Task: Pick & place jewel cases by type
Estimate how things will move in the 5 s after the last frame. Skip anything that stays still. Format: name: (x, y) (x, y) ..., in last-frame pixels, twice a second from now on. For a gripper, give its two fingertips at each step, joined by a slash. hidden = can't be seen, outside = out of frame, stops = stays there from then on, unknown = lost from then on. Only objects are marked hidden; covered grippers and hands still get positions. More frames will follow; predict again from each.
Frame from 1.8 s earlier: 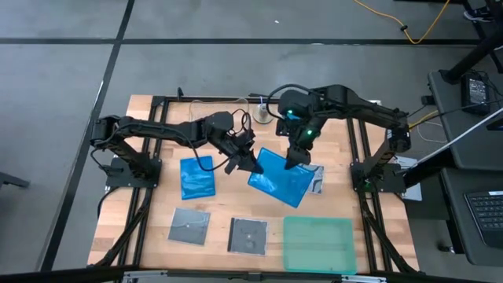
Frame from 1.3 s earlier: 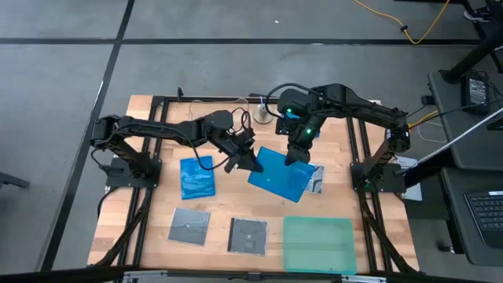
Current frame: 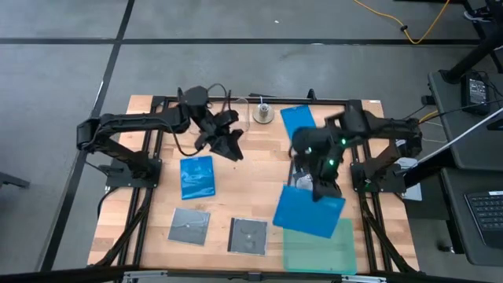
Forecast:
blue plastic disc case: (309, 211) (331, 246) (318, 252) (314, 252) (316, 252) (316, 251) (314, 250) stops
robot's left gripper: (241, 157)/(236, 159) (237, 139)/(232, 140) (239, 139)/(234, 141) (238, 144)/(233, 146) (239, 143)/(234, 145) (241, 141)/(237, 143) (242, 142)/(238, 144) (242, 142)/(237, 145) (241, 148)/(238, 152) (243, 145)/(241, 149) (248, 140)/(248, 144)
robot's right gripper: (316, 202)/(316, 201) (333, 236)/(332, 234) (320, 242)/(320, 240) (315, 242)/(315, 240) (318, 241)/(318, 239) (318, 243)/(319, 239) (318, 238)/(320, 230) (314, 200)/(318, 191) (312, 169)/(319, 162) (323, 175)/(323, 175) (327, 178)/(327, 178)

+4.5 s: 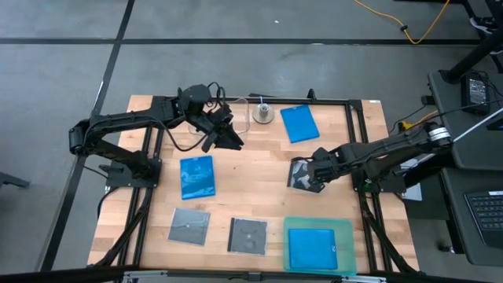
black CD jewel case: (306, 177) (305, 177) (297, 175) (282, 172) (277, 171) (269, 172) (261, 172) (254, 172) (252, 173) stops
robot's left gripper: (243, 145)/(241, 149) (248, 140)/(248, 144) (249, 144)/(249, 148) (244, 144)/(246, 148) (230, 151)/(233, 154) (232, 163)/(235, 165) (232, 171)/(238, 175) (231, 168)/(238, 171) (226, 166)/(233, 170) (232, 171)/(239, 174) (234, 173)/(240, 175)
robot's right gripper: (323, 175)/(323, 175) (327, 178)/(327, 178) (317, 177)/(317, 177) (306, 174)/(306, 174) (294, 171)/(294, 171) (289, 171)/(289, 171) (288, 172)/(288, 172) (271, 173)/(271, 173) stops

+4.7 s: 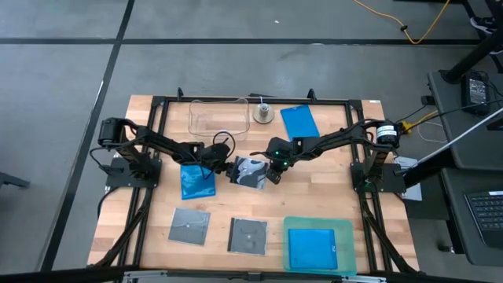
black CD jewel case: (249, 173) (249, 174) (250, 175) (250, 175) (250, 174) (251, 171) (253, 171) (255, 171) (259, 172) (262, 173) (265, 173)
robot's left gripper: (233, 171)/(240, 174) (235, 175)/(241, 177) (235, 173)/(241, 176) (235, 173)/(242, 176) (235, 172)/(241, 175) (237, 167)/(243, 170) (239, 168)/(244, 171) (243, 167)/(247, 171) (246, 169)/(250, 173) (254, 174)/(256, 178) (253, 172)/(256, 176)

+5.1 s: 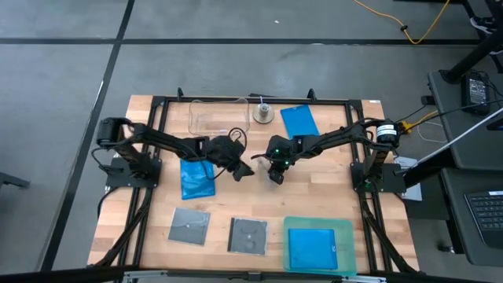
black CD jewel case: (266, 173) (265, 171) (263, 171) (258, 172) (253, 171) (253, 165) (252, 159) (248, 147) (236, 130) (225, 122) (208, 115)
robot's left gripper: (248, 170)/(252, 174) (250, 168)/(255, 173) (254, 167)/(258, 172) (252, 167)/(257, 171) (245, 168)/(250, 170) (247, 168)/(250, 169) (248, 156)/(248, 157) (237, 139)/(237, 139) (221, 120)/(221, 121) (208, 115)/(209, 117) (192, 115)/(192, 116)
robot's right gripper: (270, 174)/(270, 174) (270, 174)/(270, 174) (270, 174)/(270, 174) (270, 174)/(270, 174) (269, 174)/(269, 174) (270, 169)/(270, 169) (280, 149)/(280, 149) (286, 128)/(286, 128) (299, 114)/(299, 114) (307, 112)/(308, 111) (306, 113)/(307, 112)

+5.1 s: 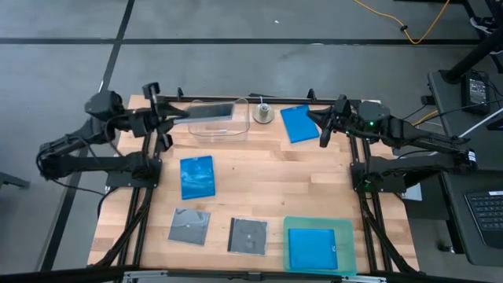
black CD jewel case: (204, 113) (201, 105) (202, 109) (204, 114) (204, 130) (208, 147) (211, 130) (209, 122) (206, 115) (211, 112) (218, 110)
robot's left gripper: (189, 116)/(190, 117) (187, 113)/(188, 114) (188, 116)/(189, 116) (189, 124)/(190, 125) (189, 133)/(189, 135) (193, 142)/(193, 144) (196, 123)/(196, 124) (200, 116)/(201, 116) (194, 111)/(195, 111) (196, 108)/(197, 108) (210, 105)/(211, 105)
robot's right gripper: (306, 113)/(307, 112) (307, 113)/(307, 112) (307, 113)/(307, 112) (306, 113)/(307, 112) (306, 113)/(307, 112) (306, 113)/(307, 112) (305, 116)/(306, 115) (304, 119)/(305, 118) (303, 123)/(303, 122) (304, 128)/(304, 127) (305, 132)/(305, 131)

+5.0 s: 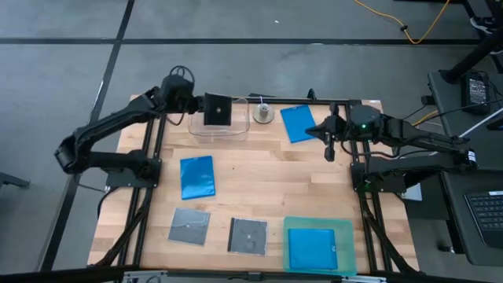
black CD jewel case: (218, 110) (228, 116) (233, 119) (233, 122) (230, 124) stops
robot's left gripper: (210, 105)/(211, 105) (221, 111)/(222, 111) (226, 114)/(227, 114) (224, 114)/(229, 114) (211, 107)/(217, 109) (198, 114)/(205, 115) (185, 141)/(189, 142) (180, 168)/(180, 168) (178, 175)/(178, 175) (178, 181)/(178, 181) (185, 184)/(185, 184)
robot's right gripper: (305, 132)/(305, 131) (306, 134)/(306, 133) (307, 138)/(307, 137) (307, 138)/(307, 137) (307, 138)/(307, 137) (306, 136)/(306, 135) (298, 137)/(298, 135) (274, 149)/(274, 148) (267, 160)/(267, 160) (267, 163)/(267, 163) (274, 157)/(274, 157)

